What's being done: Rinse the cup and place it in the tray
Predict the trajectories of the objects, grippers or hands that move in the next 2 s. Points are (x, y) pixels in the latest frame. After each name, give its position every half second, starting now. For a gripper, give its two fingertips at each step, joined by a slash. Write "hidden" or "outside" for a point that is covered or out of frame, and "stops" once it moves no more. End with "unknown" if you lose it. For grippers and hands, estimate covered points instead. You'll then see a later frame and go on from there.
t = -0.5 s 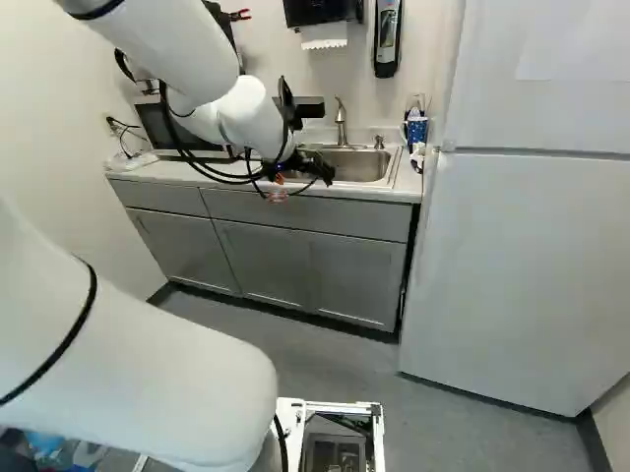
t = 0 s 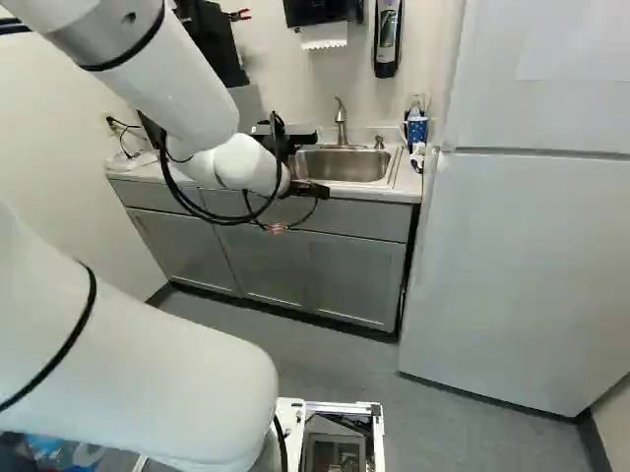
robot gripper: (326, 198)/(329, 190) (322, 212)/(324, 205) (318, 222)/(319, 214) (316, 230)/(314, 220) (315, 233)/(312, 223)

